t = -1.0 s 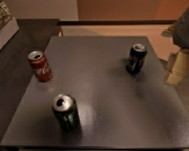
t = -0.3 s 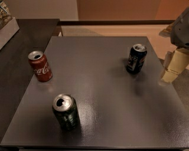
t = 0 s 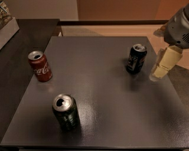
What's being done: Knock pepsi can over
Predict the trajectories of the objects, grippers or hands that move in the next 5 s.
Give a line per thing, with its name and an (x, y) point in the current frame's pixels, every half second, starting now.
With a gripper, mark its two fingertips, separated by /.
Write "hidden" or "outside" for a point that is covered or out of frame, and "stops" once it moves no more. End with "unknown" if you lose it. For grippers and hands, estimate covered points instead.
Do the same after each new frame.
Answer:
dark blue pepsi can: (137, 59) (137, 59) (137, 59) (137, 59) (136, 59) (136, 59) (136, 59) (136, 57) (137, 55) (136, 59) (133, 65)
robot gripper: (153, 79)/(154, 33) (145, 74)/(149, 34) (138, 69)/(145, 35) (136, 67)/(145, 36) (134, 65)/(144, 38) (134, 63)/(142, 42) (133, 61)/(140, 46) (133, 59)/(137, 44) (134, 60)/(134, 44) (134, 66)/(131, 48) (132, 73)/(126, 55)

